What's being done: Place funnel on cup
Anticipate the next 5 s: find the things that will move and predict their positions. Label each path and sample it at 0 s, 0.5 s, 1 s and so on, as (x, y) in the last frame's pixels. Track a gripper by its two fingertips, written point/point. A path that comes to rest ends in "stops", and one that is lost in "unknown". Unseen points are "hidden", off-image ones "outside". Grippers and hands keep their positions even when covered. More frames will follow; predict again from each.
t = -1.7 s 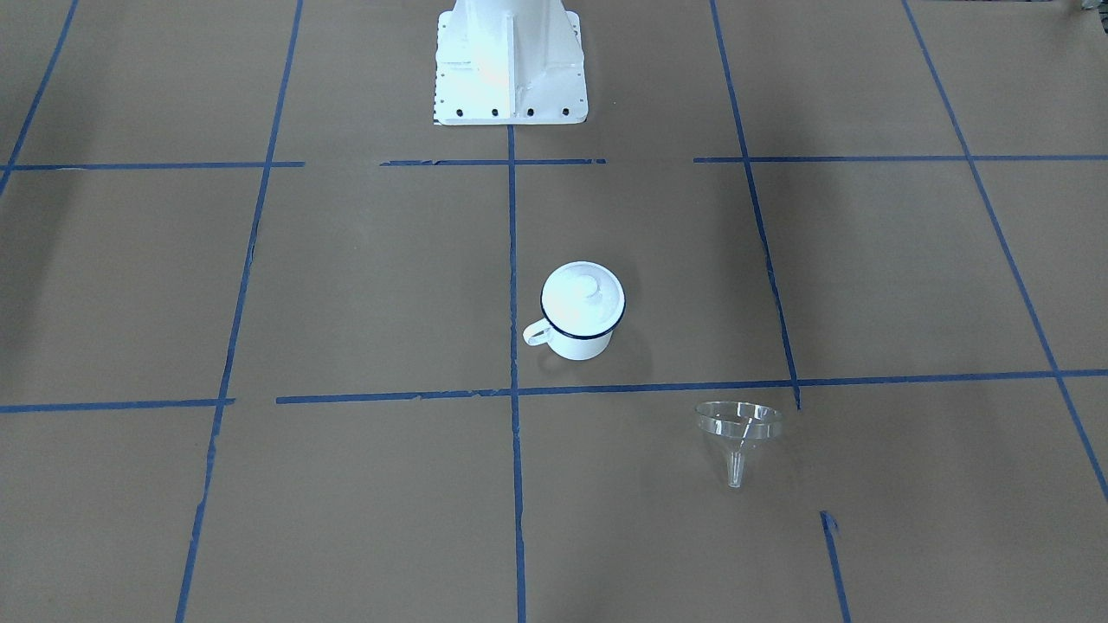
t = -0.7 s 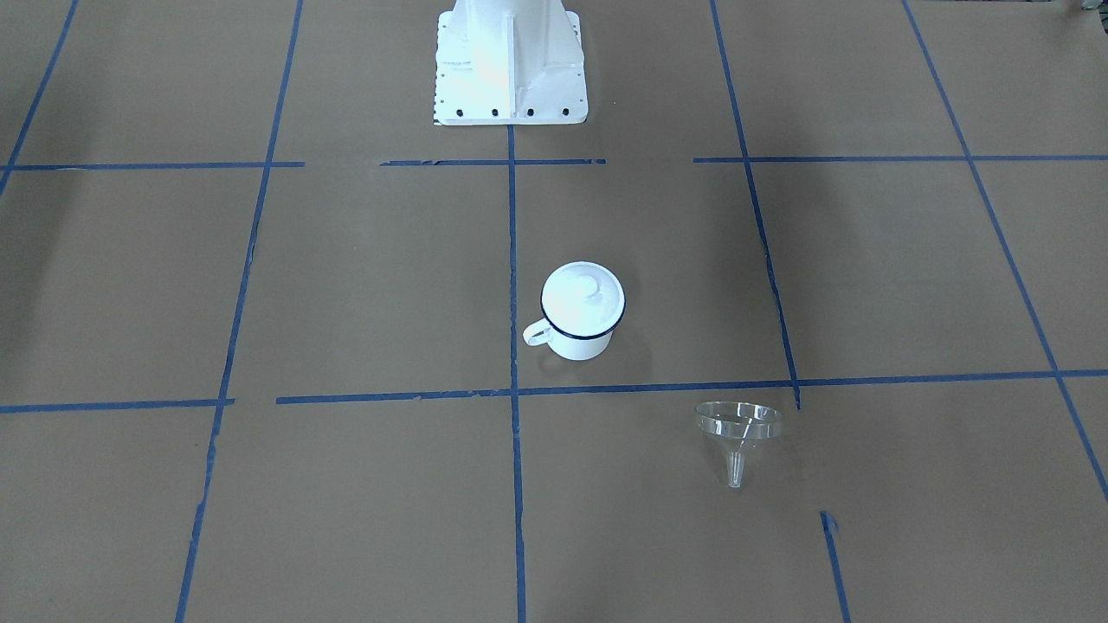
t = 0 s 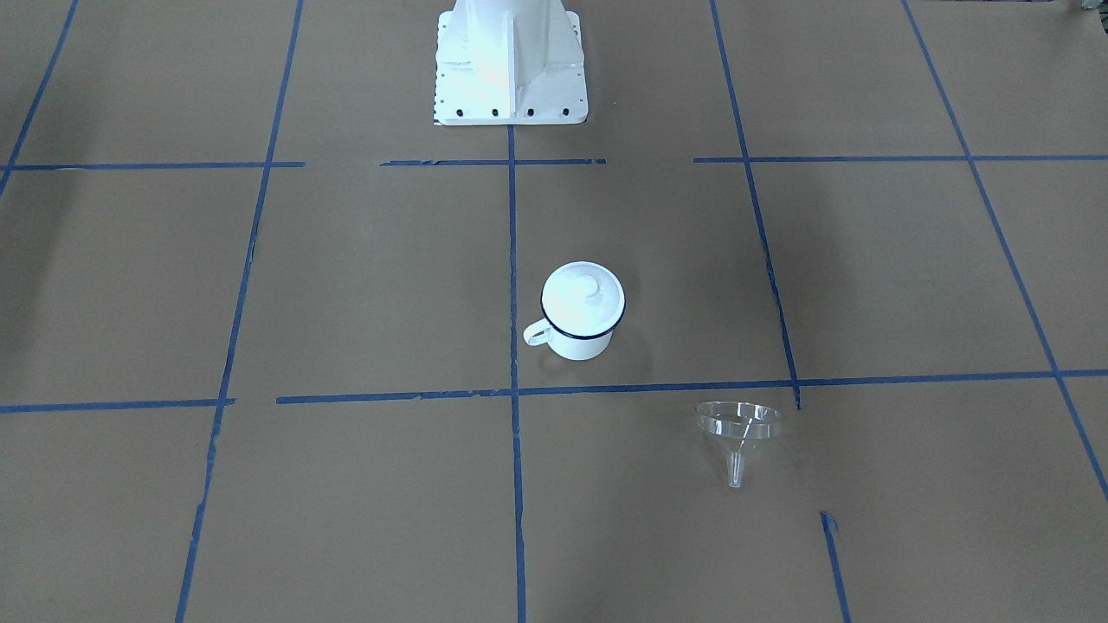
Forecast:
robot's left gripper: outside (1035, 333)/(952, 321) (784, 343)/(708, 349) (634, 320)/(563, 340) (613, 300)/(548, 322) (622, 296)/(559, 318) (615, 283)/(554, 302) (612, 281)/(554, 299) (615, 282)/(557, 301) (600, 290)/(568, 300) (597, 286)/(573, 294)

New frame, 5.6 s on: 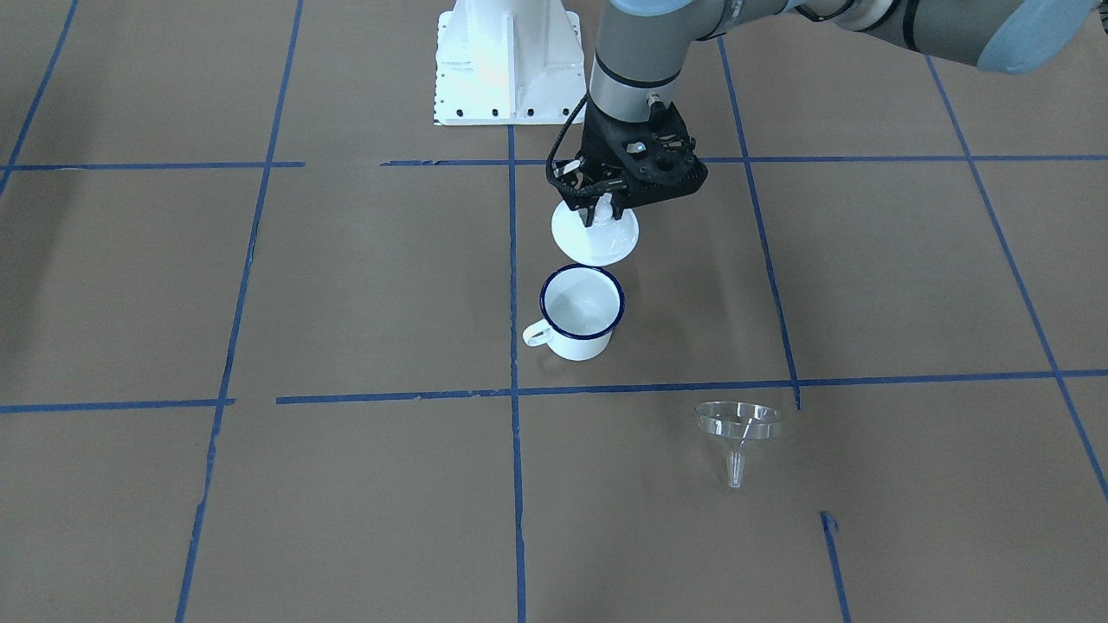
white round lid with knob: (594, 230) (587, 222) (580, 214) stops
robot's left gripper: (611, 216)/(585, 222) (588, 184)/(565, 191) (581, 196)/(561, 202) (586, 201)/(565, 207) (605, 194)/(550, 208) (698, 253)/(631, 264) (779, 329)/(720, 353) (772, 413)/(760, 451) (741, 402)/(739, 443) (738, 408)/(739, 443) (743, 422)/(746, 446)

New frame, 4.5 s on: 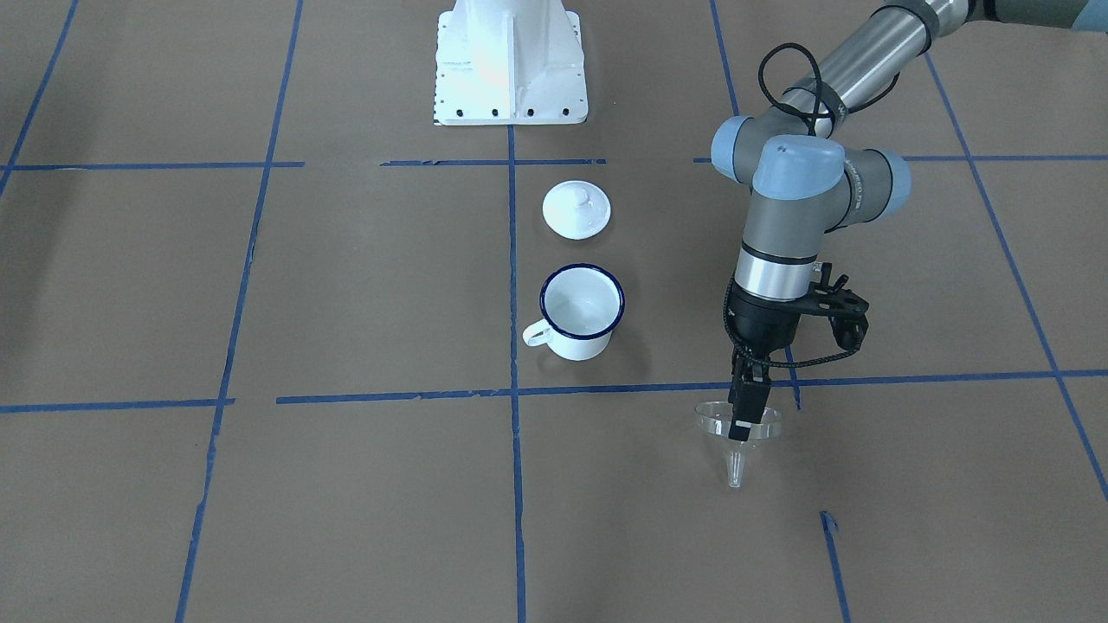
clear funnel: (737, 434) (738, 433) (739, 431) (739, 421) (733, 359) (728, 297) (668, 277) (601, 269) (588, 276) (588, 282) (587, 286)
robot's left gripper: (737, 406)/(738, 442) (743, 422)/(746, 446) (745, 426)/(747, 444) (746, 429)/(746, 430) (753, 365)/(753, 367) (702, 292)/(700, 294) (600, 286)/(598, 288) (559, 284)/(557, 286) (549, 289)/(547, 290) (553, 297)/(551, 298) (550, 300)/(548, 301)

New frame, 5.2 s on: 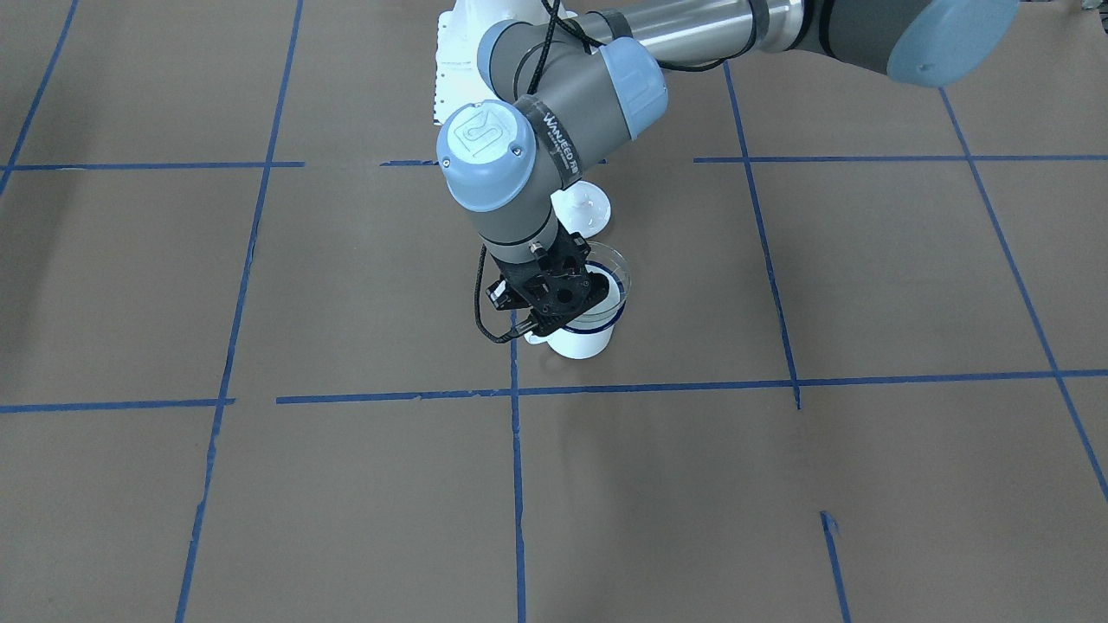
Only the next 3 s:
robot's left gripper: (550, 300)/(548, 302) (568, 290)/(529, 312) (733, 276)/(656, 293) (1106, 277)/(1009, 274) outside outside outside

